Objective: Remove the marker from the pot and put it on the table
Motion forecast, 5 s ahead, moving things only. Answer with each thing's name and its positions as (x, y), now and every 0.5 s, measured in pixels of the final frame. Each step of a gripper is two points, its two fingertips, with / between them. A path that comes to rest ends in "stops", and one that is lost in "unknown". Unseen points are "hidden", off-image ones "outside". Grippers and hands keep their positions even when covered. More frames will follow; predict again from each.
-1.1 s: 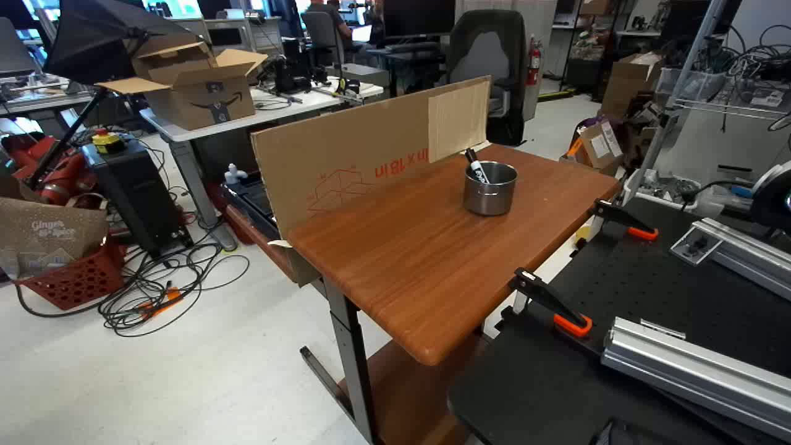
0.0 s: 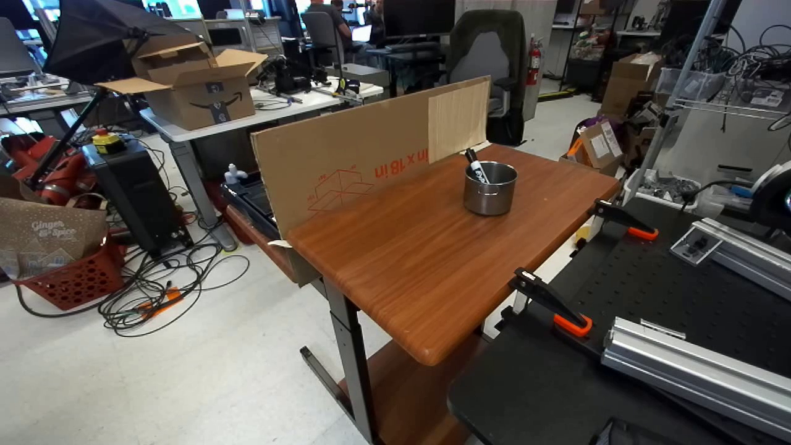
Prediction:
black and white marker: (481, 177) (481, 177) (481, 177) (481, 177) (481, 177) (481, 177) (483, 177) (482, 171) (478, 161) (496, 127) (540, 108)
gripper: (614, 4)/outside (596, 84)/(568, 92) (557, 123)/(530, 137) (533, 126)/(506, 140) (513, 133)/(486, 147) (498, 138)/(470, 152) (486, 155)/(468, 164) (477, 159)/(472, 162) (470, 151)/(463, 153) (478, 105)/(471, 106) (533, 90)/(526, 91)

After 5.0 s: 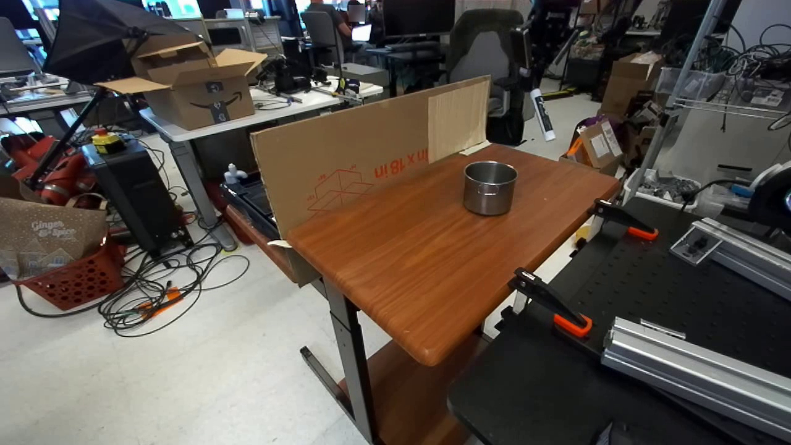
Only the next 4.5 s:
black and white marker: (540, 108) (569, 131) (566, 148) (551, 161) (535, 167) (528, 168) (519, 170) stops
gripper: (533, 90)/(526, 91) (569, 110)/(562, 111) (558, 135)/(552, 136) (543, 149)/(537, 150) (524, 162)/(517, 163) (519, 164)/(511, 165) (524, 162)/(500, 165) (530, 157)/(499, 162) (524, 148)/(493, 152) (517, 119)/(484, 121)

